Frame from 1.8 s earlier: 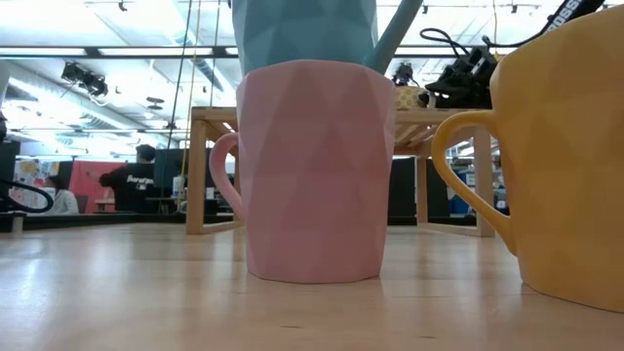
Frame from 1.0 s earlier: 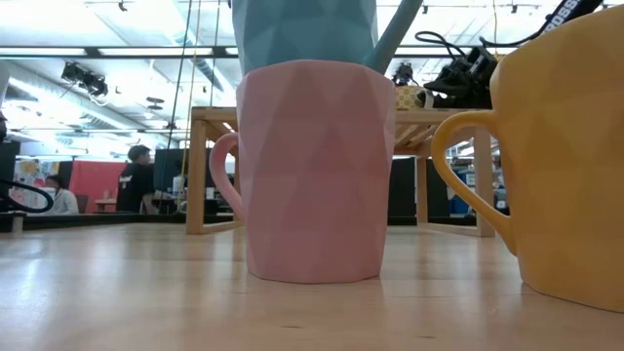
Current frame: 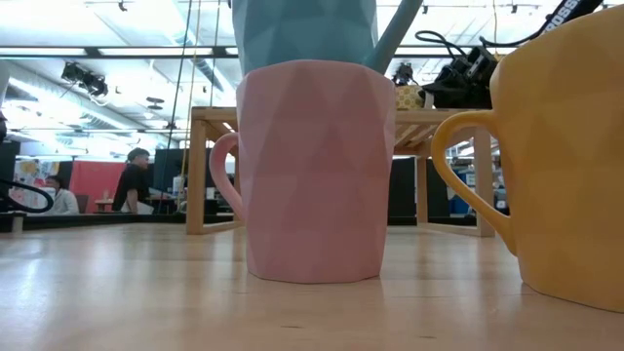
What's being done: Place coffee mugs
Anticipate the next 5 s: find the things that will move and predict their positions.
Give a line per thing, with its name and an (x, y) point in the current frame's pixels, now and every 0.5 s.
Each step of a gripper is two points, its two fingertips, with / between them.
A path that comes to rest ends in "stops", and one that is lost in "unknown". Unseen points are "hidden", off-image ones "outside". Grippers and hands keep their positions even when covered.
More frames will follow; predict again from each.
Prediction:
robot's left gripper: outside outside (210, 27)/(202, 9) (214, 22)/(205, 3) stops
robot's right gripper: (422, 79)/(419, 83) (422, 79)/(419, 84) (422, 79)/(419, 83) (419, 76)/(417, 81) (420, 75)/(416, 81) (421, 74)/(416, 82) (423, 70)/(414, 86) (424, 73)/(417, 89) (427, 76)/(419, 91) (426, 75)/(420, 91) (426, 81)/(420, 97)

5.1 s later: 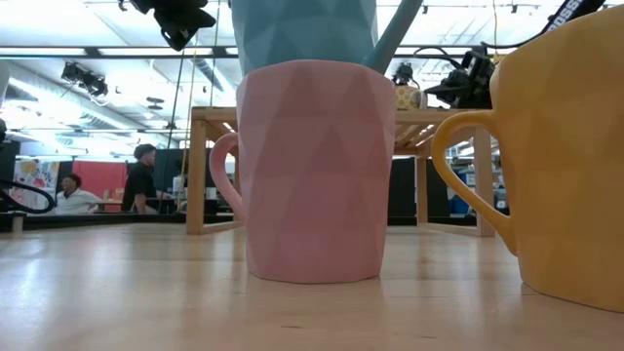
robot's right gripper: (424, 83)/(419, 99) (429, 69)/(423, 85) (432, 61)/(425, 78) (436, 39)/(428, 56) outside outside outside outside outside outside outside

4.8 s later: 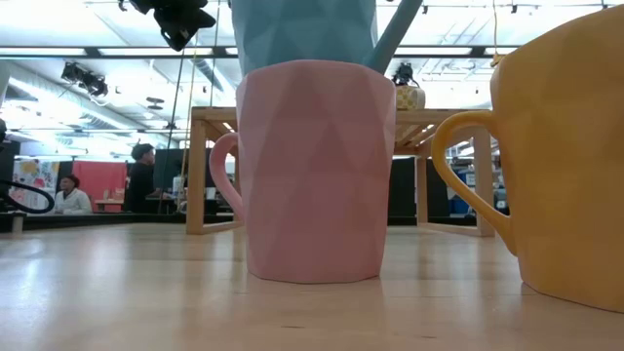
blue faceted mug: (306, 14) (305, 14) (304, 14) (303, 14) (306, 13) (331, 6) (334, 3) (334, 2) (335, 0) (336, 0) (349, 0)
pink faceted mug: (313, 171) (313, 171) (313, 171) (313, 171) (314, 170) (331, 165) stops
robot's right gripper: outside outside/(333, 2) outside/(337, 22) (326, 1)/(342, 38) (332, 8)/(348, 41) (344, 23)/(351, 37) (344, 26)/(349, 34) (343, 26)/(347, 32) (345, 22)/(349, 28) (349, 4)/(352, 10) outside

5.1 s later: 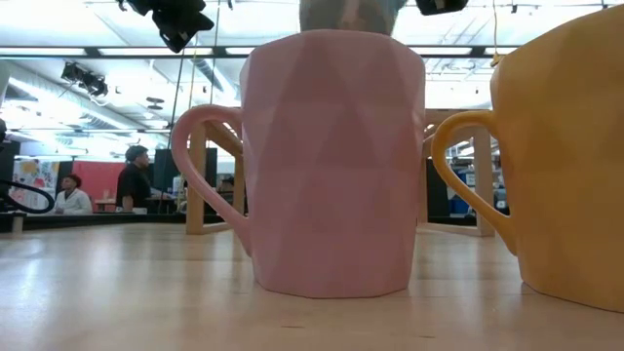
blue faceted mug: (351, 0) (413, 21) (425, 64) (427, 77) (428, 78) (429, 79) (429, 81) stops
robot's right gripper: outside (426, 18)/(428, 20) (433, 49)/(435, 50) (435, 60)/(437, 61) (436, 62)/(438, 62) (439, 62)/(441, 63) (440, 73)/(442, 73) stops

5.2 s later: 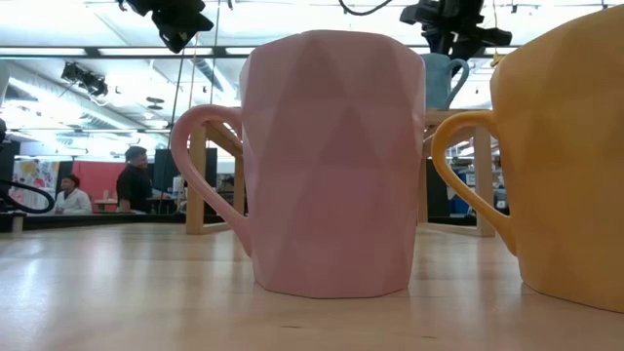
green faceted mug: hidden hidden hidden hidden hidden hidden hidden hidden (0, 112) (62, 52) (129, 12)
robot's left gripper: (211, 26)/(202, 8) (211, 26)/(202, 8) (211, 26)/(202, 8) (200, 11)/outside outside (70, 43)/(6, 4) (6, 100)/outside outside outside (108, 4)/(96, 2) outside
robot's right gripper: (434, 73)/(446, 75) (432, 72)/(448, 76) (433, 70)/(448, 74) (437, 31)/(451, 40) (423, 1)/(434, 15) outside/(415, 2) outside outside outside outside outside

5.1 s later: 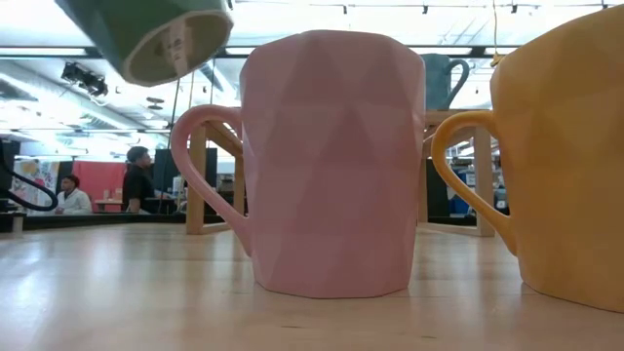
green faceted mug: (142, 6) (185, 0) (204, 0) (219, 0) (230, 0) (238, 0) (242, 0) (247, 0) (250, 0) (249, 0) (257, 3)

